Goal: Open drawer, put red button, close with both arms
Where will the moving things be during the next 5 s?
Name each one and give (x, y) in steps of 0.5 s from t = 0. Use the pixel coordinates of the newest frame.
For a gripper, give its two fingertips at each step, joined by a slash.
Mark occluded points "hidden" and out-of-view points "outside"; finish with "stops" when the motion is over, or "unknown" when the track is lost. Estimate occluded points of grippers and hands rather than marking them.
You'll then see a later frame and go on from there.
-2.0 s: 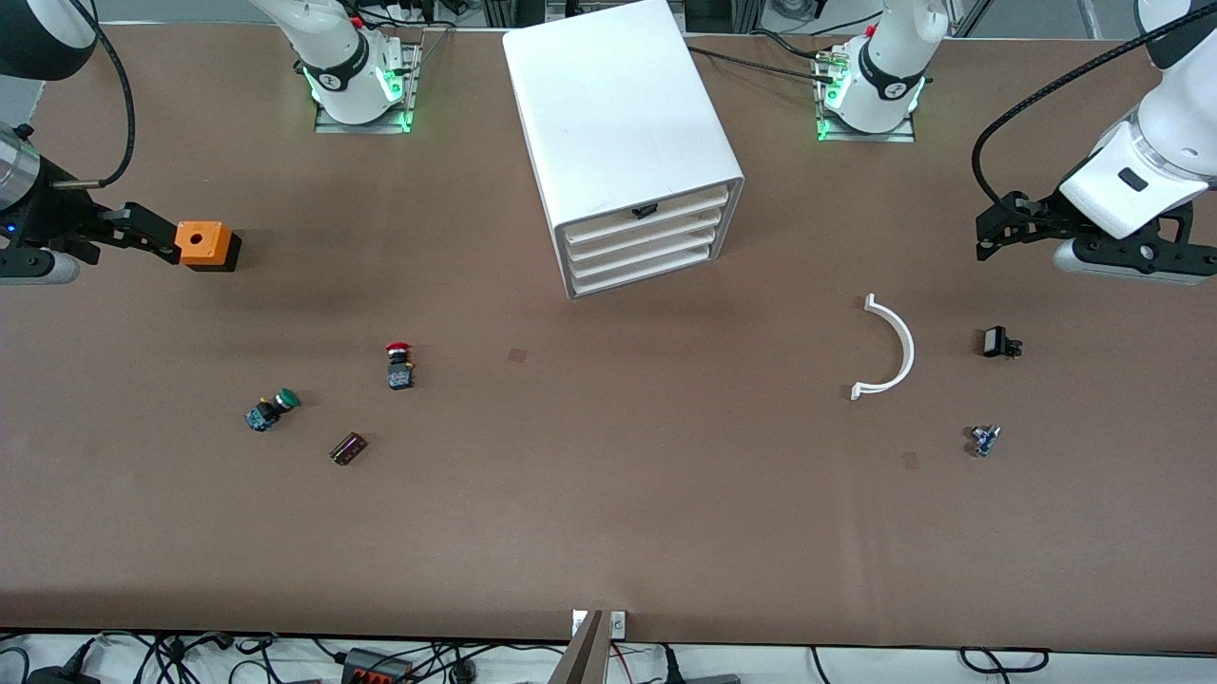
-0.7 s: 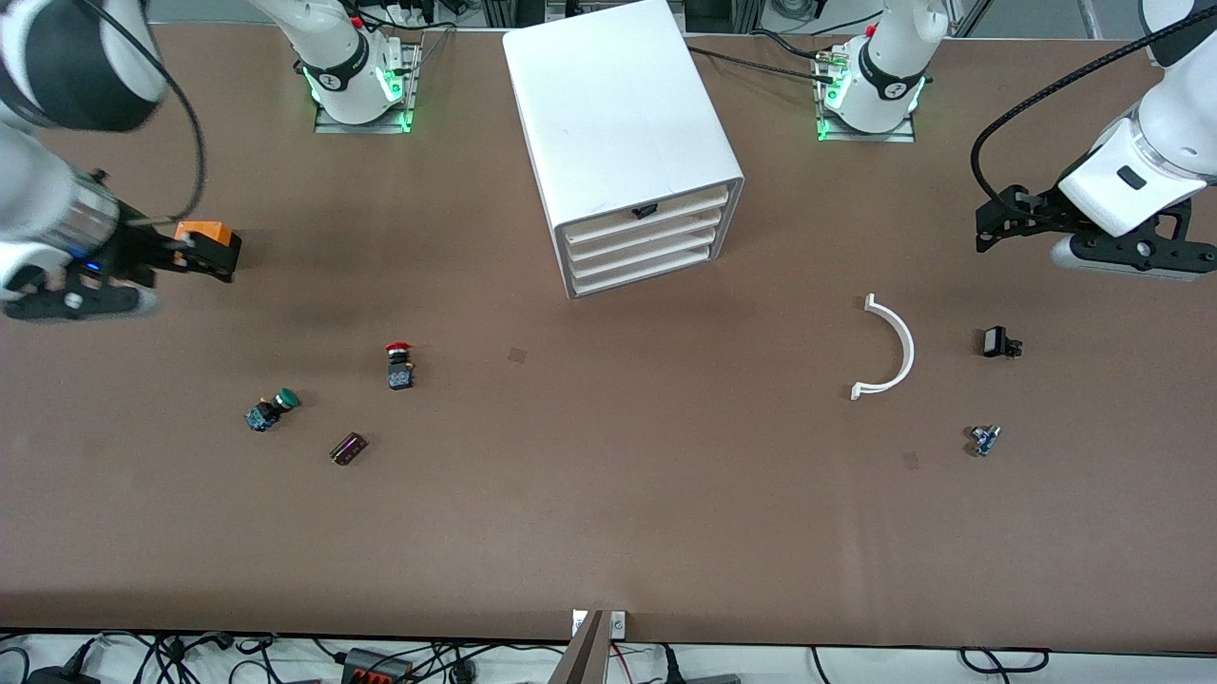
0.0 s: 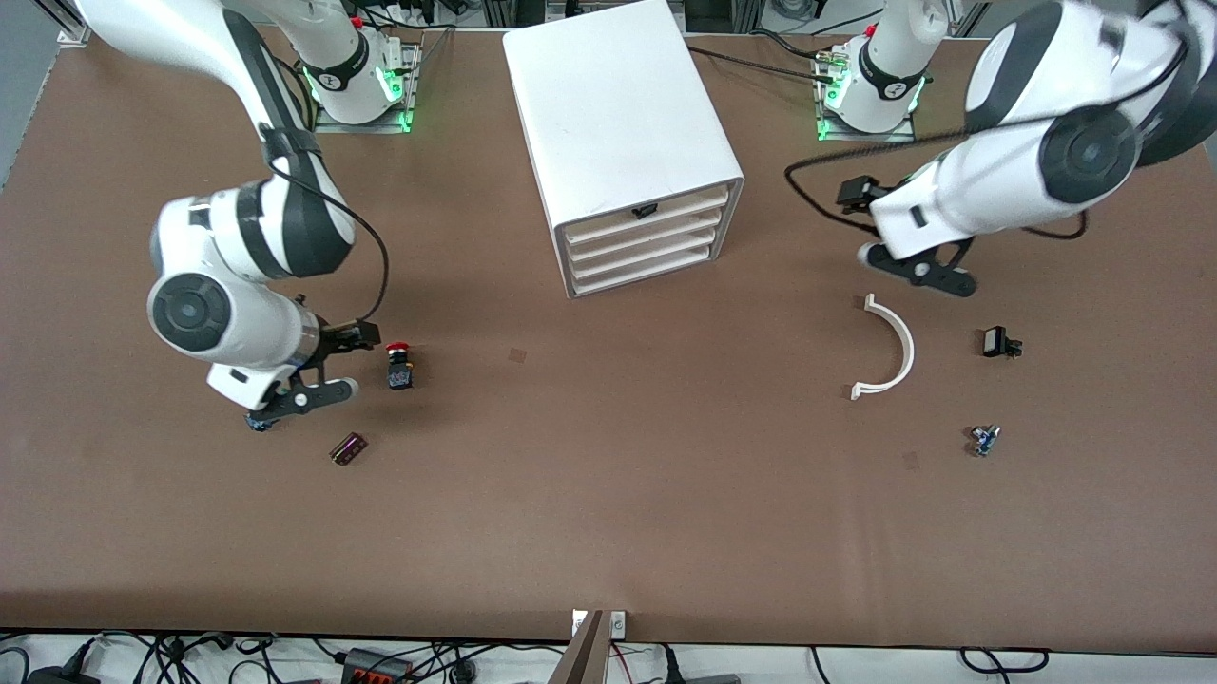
white drawer: (629, 167) (629, 167) (629, 167) (629, 167) (630, 168) (631, 174) (642, 210) (647, 231) (653, 250) stops
robot's left gripper: (846, 208)/(906, 229) (749, 234)/(790, 256) (706, 263)/(729, 290) (679, 234)/(694, 259) (667, 217)/(674, 236) (665, 221)/(666, 223) (678, 254)/(678, 257) (692, 288)/(693, 291) (716, 307)/(730, 321) (787, 320)/(830, 330) (845, 341)/(901, 343)
robot's right gripper: (308, 358)/(366, 345) (341, 373)/(393, 360) (366, 377)/(415, 366) (374, 375)/(422, 363) (386, 371)/(412, 364) (378, 388)/(402, 381) (377, 385)/(403, 375) (464, 354)/(490, 340) (551, 307)/(576, 293) (612, 284)/(636, 272) (642, 285)/(666, 276)

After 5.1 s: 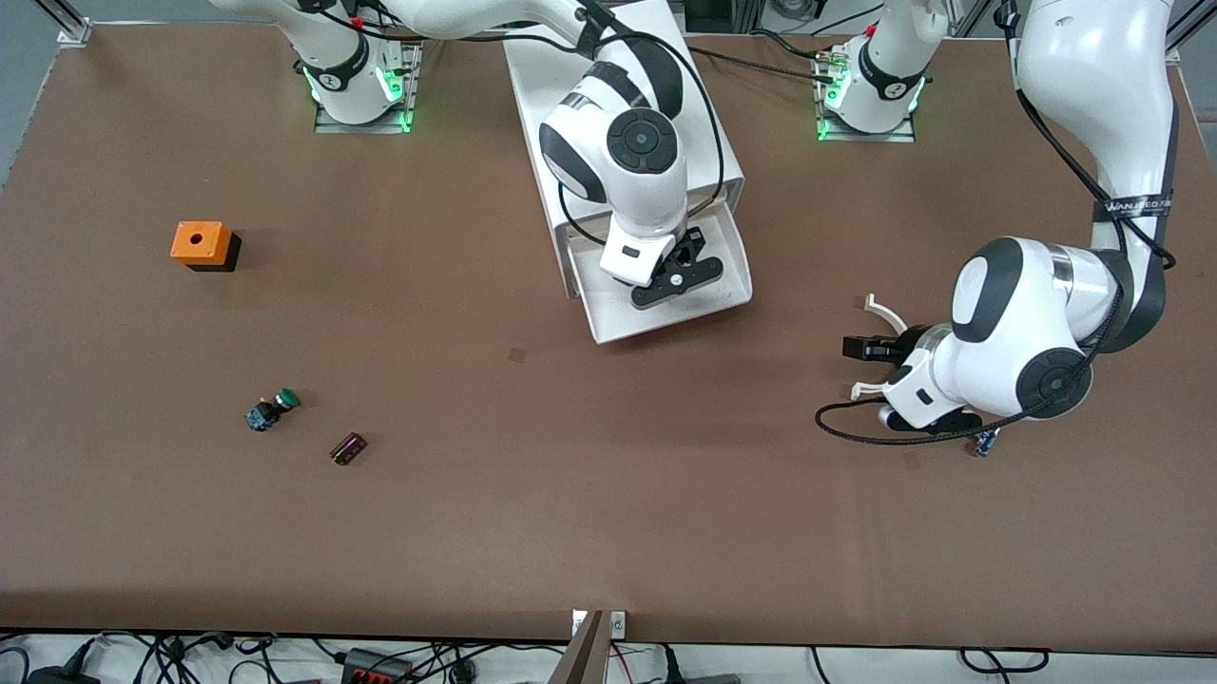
red push button: hidden hidden hidden hidden (654, 279) (654, 279) (653, 276) (647, 259) (637, 229) hidden hidden
white drawer: (654, 256) (654, 256) (654, 256) (654, 256) (654, 256) (654, 256) (653, 252) (647, 231) (637, 194) (633, 180) (631, 171)
robot's left gripper: (849, 343)/(905, 344) (849, 343)/(904, 345) (847, 343)/(902, 344) (846, 342)/(901, 344) (825, 348)/(879, 345) (733, 364)/(785, 353) (679, 341)/(729, 332) (657, 306)/(708, 299) (643, 271)/(692, 262) (637, 250)/(686, 242) (663, 253)/(714, 242)
robot's right gripper: (645, 284)/(669, 275) (644, 285)/(668, 276) (643, 285)/(666, 276) (621, 302)/(674, 284) (526, 363)/(590, 354) (330, 389)/(398, 382) (263, 379)/(333, 376) (195, 366)/(266, 368) (77, 316)/(152, 318) (87, 299)/(162, 299) (102, 262)/(176, 261)

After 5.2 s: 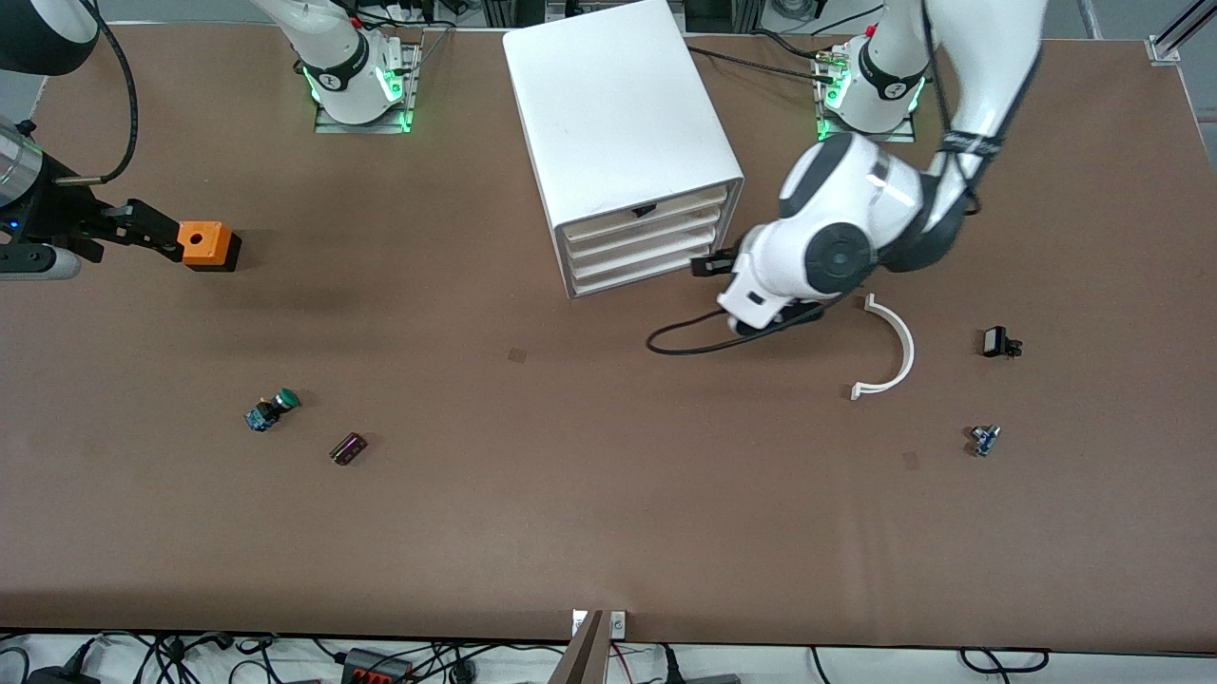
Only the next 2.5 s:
robot's left gripper: (705, 263)/(758, 251) (831, 293)/(893, 286) (950, 290)/(1017, 299) (1000, 279)/(1076, 293) (999, 258)/(1075, 270) (1000, 249)/(1076, 260)

